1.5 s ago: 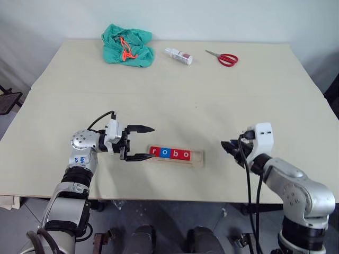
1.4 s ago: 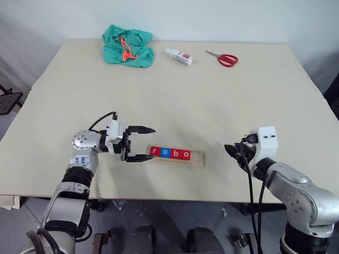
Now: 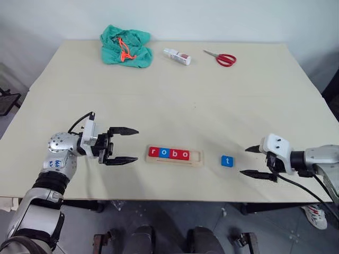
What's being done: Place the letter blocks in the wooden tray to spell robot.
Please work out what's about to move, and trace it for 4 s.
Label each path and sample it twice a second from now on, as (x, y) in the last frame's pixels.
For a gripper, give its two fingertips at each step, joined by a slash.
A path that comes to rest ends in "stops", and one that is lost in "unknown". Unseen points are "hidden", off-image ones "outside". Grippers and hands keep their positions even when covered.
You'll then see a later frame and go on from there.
blue letter t block: (227, 161) (227, 161) (226, 160) (207, 155) (199, 154) (195, 156) stops
left gripper: (139, 132)/(138, 159) (136, 132)/(136, 158) (136, 131)/(135, 158) (137, 132)/(137, 158) (137, 132)/(136, 159) (135, 132)/(135, 159) (137, 134)/(137, 160) (136, 130)/(138, 156) (134, 124)/(138, 149)
right gripper: (245, 150)/(239, 171) (232, 149)/(229, 169) (225, 153)/(223, 165) (206, 148)/(204, 160) (198, 146)/(196, 160) (193, 146)/(192, 162) (212, 137)/(208, 157) (218, 142)/(214, 158) (219, 145)/(218, 166)

